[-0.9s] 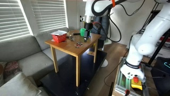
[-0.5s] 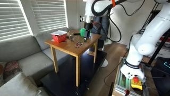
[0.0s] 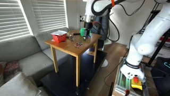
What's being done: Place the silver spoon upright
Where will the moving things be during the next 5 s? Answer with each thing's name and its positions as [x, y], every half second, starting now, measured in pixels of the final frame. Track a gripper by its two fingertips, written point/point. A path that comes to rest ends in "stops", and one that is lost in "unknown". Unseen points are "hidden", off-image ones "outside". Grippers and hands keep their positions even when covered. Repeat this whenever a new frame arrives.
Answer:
silver spoon: [75, 41] [75, 41] [75, 41] [75, 41] [75, 41] [75, 41] [75, 41] [75, 41] [76, 41] [80, 39] [84, 37]
gripper: [87, 39]/[85, 41] [83, 36]/[80, 36] [79, 37]/[76, 36] [77, 40]/[73, 38] [76, 40]/[71, 38] [74, 41]/[69, 39] [72, 41]/[70, 40] [70, 40]/[70, 39] [71, 40]/[71, 40] [75, 37]/[75, 37] [81, 36]/[81, 36]

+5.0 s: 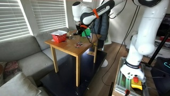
gripper: [81, 36]/[81, 36] [82, 35]/[82, 35] [82, 34]/[82, 34] [81, 34]/[81, 34] [80, 36]/[80, 36] [79, 36]/[79, 37] [80, 34]/[78, 37] [78, 32]/[75, 37] [81, 29]/[77, 33] [88, 26]/[84, 29] [91, 25]/[87, 28]

